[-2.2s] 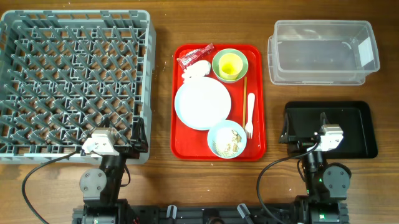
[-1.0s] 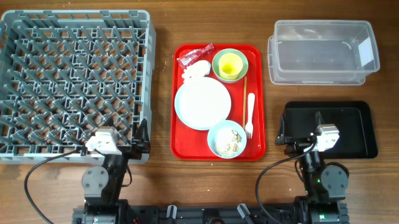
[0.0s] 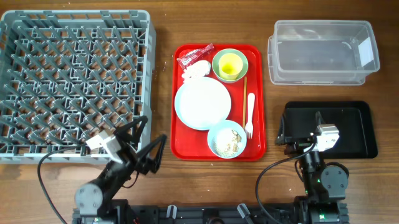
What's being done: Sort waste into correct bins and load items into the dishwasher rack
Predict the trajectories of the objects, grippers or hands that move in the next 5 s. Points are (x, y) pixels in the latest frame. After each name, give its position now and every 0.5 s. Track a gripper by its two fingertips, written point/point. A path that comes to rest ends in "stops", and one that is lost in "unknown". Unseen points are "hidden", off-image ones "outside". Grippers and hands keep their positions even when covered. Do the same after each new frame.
yellow cup: (231, 66) (231, 66) (231, 66) (231, 66) hidden hidden (229, 66) (229, 66) (224, 50) (162, 38) (112, 24)
robot's left gripper: (144, 117)/(162, 133) (119, 113)/(148, 109) (159, 89)/(191, 85) (157, 51)/(193, 47) (210, 53)/(236, 58) (229, 45)/(256, 59) (234, 62)/(249, 72) (237, 71)/(241, 74) (236, 63)/(236, 63) (172, 22)/(172, 22) (90, 44)/(90, 44)

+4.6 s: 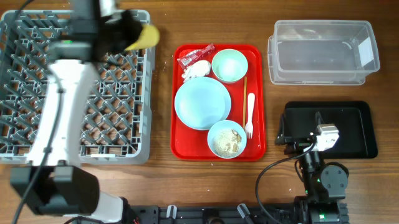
yellow cup: (142, 37) (105, 21) hidden hidden (104, 16) hidden (83, 45) (76, 57) (62, 65) (55, 69) (57, 85)
robot's left gripper: (142, 27)/(142, 27) (90, 48)/(90, 47) (107, 19)/(116, 14) (93, 29)/(119, 17) (109, 25)/(122, 19) (115, 22)/(115, 22) (89, 42)/(89, 42) (76, 57)/(76, 57) (69, 70)/(69, 68) (51, 86)/(53, 77) (45, 82)/(45, 79)

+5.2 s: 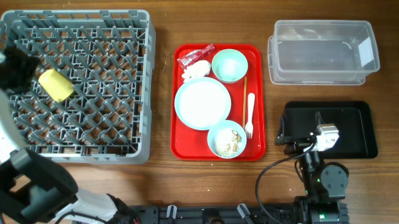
robot's left gripper: (37, 61)/(37, 61) (35, 66)/(35, 65) (52, 79)/(52, 79) (63, 65)/(70, 53) (181, 86)/(207, 81) (210, 98)/(234, 100) (222, 83)/(244, 84) (231, 46)/(259, 59) (234, 70)/(246, 80) (235, 77)/(237, 79) (233, 76)/(237, 80)

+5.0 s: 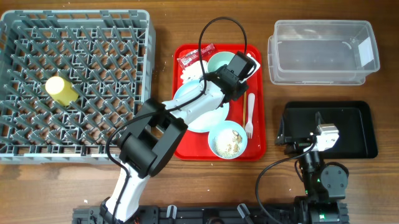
green bowl: (225, 68) (220, 63) (215, 58) (197, 52) (132, 43) (105, 38) (102, 37) (99, 35) (91, 35) (84, 34) (82, 34)
robot's left gripper: (233, 76)/(237, 80) (231, 80)/(233, 82) (228, 70)/(228, 70) (214, 57)/(214, 57) (136, 32)/(136, 32) (98, 26)/(99, 25) (85, 31)/(85, 31) (84, 42)/(84, 42) (80, 50)/(80, 50) (65, 48)/(65, 48) (60, 22)/(61, 21)

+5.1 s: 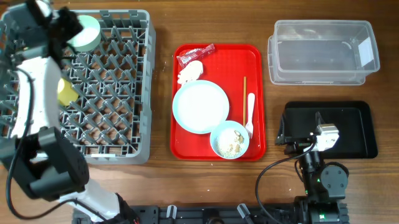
green bowl: (82, 34) (90, 34) (92, 32) (90, 33) (87, 33) (85, 32) (82, 29) (80, 26) (84, 26) (78, 35) (73, 43)
robot's left gripper: (74, 16)/(75, 15) (100, 45)/(100, 45) (105, 41)/(105, 41) (95, 25)/(112, 22) (100, 28)/(118, 34) (102, 38)/(106, 40) (93, 32)/(93, 32) (97, 17)/(97, 17) (82, 11)/(82, 11) (72, 19)/(72, 19) (56, 36)/(55, 34)

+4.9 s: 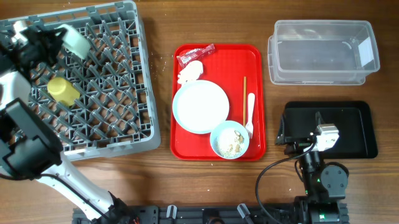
green bowl: (75, 42) (65, 48) (60, 55) (58, 63) (62, 64) (65, 64) (69, 65) (69, 65) (69, 65) (72, 65) (73, 66)
robot's left gripper: (67, 30)/(67, 30) (28, 60)/(10, 38) (76, 29)/(76, 29) (34, 57)/(34, 57) (70, 40)/(76, 33) (157, 62)/(162, 60) (172, 93)/(172, 93) (165, 109)/(165, 109) (159, 111)/(159, 111) (149, 112)/(149, 112) (146, 113)/(146, 113)

